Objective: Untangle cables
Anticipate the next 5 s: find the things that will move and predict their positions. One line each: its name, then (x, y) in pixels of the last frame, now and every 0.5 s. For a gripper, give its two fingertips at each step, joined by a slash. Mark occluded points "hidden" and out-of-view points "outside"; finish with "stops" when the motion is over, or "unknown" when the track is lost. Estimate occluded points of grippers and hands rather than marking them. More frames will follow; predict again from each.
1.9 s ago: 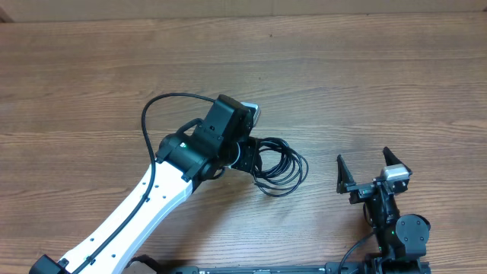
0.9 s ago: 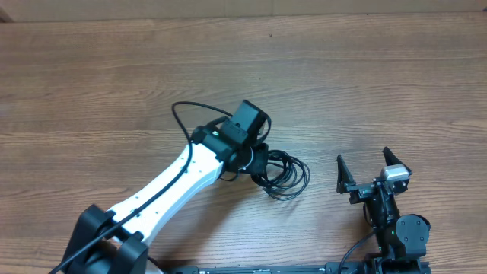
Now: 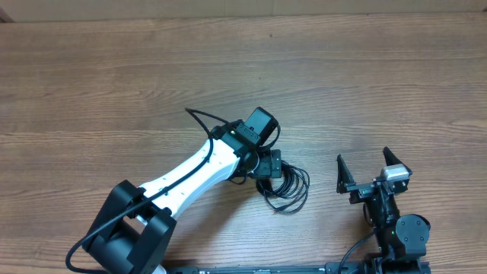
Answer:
robot's left gripper: (240, 172)/(275, 170) (239, 148)/(274, 154) (243, 136)/(277, 149) (249, 124)/(280, 144) (250, 122)/(282, 142) (249, 130)/(280, 148) (250, 128)/(281, 147) (245, 128)/(276, 146) (229, 126)/(260, 140) (246, 140)/(268, 159) (255, 159)/(259, 163)

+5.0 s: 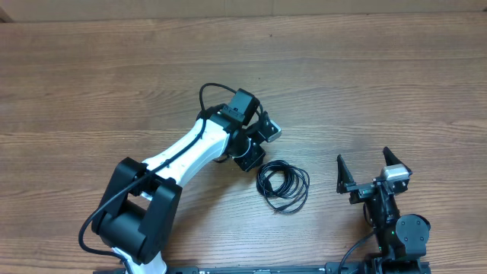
robot's left gripper: (255, 159)/(259, 163) (258, 163)/(258, 163) (259, 158)/(259, 158) (241, 144)/(242, 144) (239, 144)/(239, 144) (242, 146)/(243, 146) (240, 149)/(240, 149) (221, 156)/(221, 156) (220, 153)/(220, 153) (229, 156)/(229, 156) (234, 162)/(234, 162)

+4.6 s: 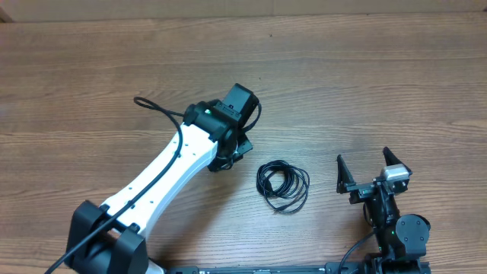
coiled black cable bundle: (282, 183) (282, 183) (282, 183) (282, 183) (282, 183) (282, 183) (276, 178) (281, 158) (283, 152) (282, 150) (272, 146)
robot's left gripper: (231, 158)/(231, 158) (234, 161)/(234, 161) (245, 154)/(245, 154) (241, 165)/(269, 167) (234, 158)/(270, 161) (228, 155)/(264, 155) (228, 155)/(263, 155) (227, 154)/(263, 155) (244, 160)/(279, 158) (254, 164)/(283, 153) (261, 147)/(262, 147)
robot's right gripper: (342, 156)/(382, 149) (328, 163)/(362, 151) (318, 176)/(328, 168) (322, 174)/(333, 176) (320, 174)/(339, 193) (293, 177)/(306, 183) (289, 177)/(290, 177) (283, 150)/(283, 150) (283, 143)/(283, 143) (284, 135)/(284, 135) (284, 132)/(284, 132)

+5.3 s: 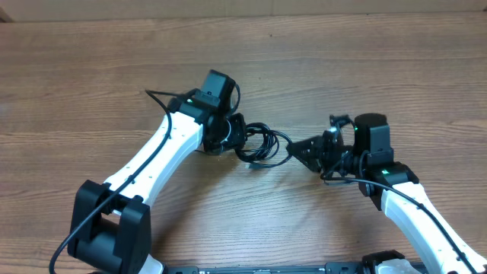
coiled black cable bundle: (260, 144) (265, 146) (269, 148) (260, 139) (250, 142) (260, 151) (256, 156) (256, 158) stops
robot's left gripper: (240, 142)/(242, 141) (253, 146)/(254, 146) (254, 142)/(256, 142) (243, 133)/(245, 133) (234, 132)/(236, 133) (250, 139)/(251, 140) (248, 137)/(250, 138) (245, 138)/(247, 138) (244, 135)/(247, 135) (243, 137)/(246, 137) (224, 126)/(224, 126)
robot's right gripper: (291, 151)/(291, 151) (306, 162)/(307, 163) (307, 156)/(312, 162) (302, 136)/(322, 158) (287, 133)/(298, 145) (271, 143)/(278, 143) (268, 147)/(269, 147) (269, 150)/(269, 150) (270, 147)/(270, 147) (270, 147)/(270, 147) (275, 150)/(275, 150)

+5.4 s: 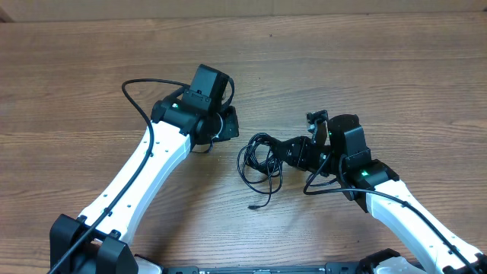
coiled black cable bundle: (260, 161) (261, 160) (262, 155) (263, 153) (264, 151) (263, 151) (265, 146) (245, 146) stops
robot's left gripper: (228, 129)/(228, 129) (236, 138)/(242, 138) (241, 150)/(256, 147) (234, 173)/(257, 152) (250, 158)/(256, 150) (246, 146)/(246, 146) (244, 129)/(244, 129) (244, 129)/(244, 129) (220, 146)/(244, 127) (225, 130)/(248, 125) (245, 134)/(264, 130)
robot's right gripper: (275, 149)/(275, 149) (275, 147)/(275, 147) (277, 143)/(277, 143) (277, 142)/(277, 142) (277, 142)/(277, 142) (277, 143)/(277, 143) (289, 148)/(292, 151) (291, 149)/(299, 157) (289, 155)/(299, 167) (296, 160)/(309, 173) (302, 161)/(316, 175)

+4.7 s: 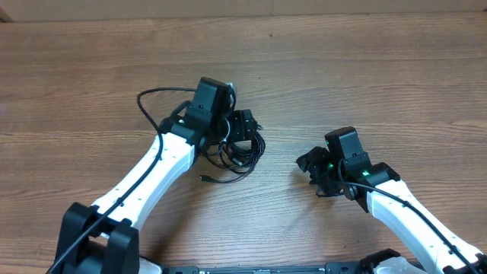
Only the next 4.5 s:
coiled black cable bundle: (241, 149) (243, 148) (246, 146) (248, 123) (251, 111) (253, 116) (252, 115) (250, 114) (251, 112) (257, 110)
robot's left gripper: (235, 129)/(257, 125) (248, 135)/(264, 130) (260, 136)/(262, 135) (264, 113)/(264, 113) (257, 103)/(257, 103) (255, 107)/(255, 107) (255, 104)/(255, 104) (253, 100)/(253, 100) (258, 96)/(258, 95) (264, 98)/(264, 98)
robot's right gripper: (301, 162)/(314, 176) (302, 161)/(316, 175) (302, 161)/(316, 175) (283, 159)/(298, 169) (270, 158)/(284, 163) (266, 150)/(279, 148) (264, 141)/(278, 133) (264, 139)/(276, 129) (259, 142)/(270, 128) (258, 137)/(268, 123)

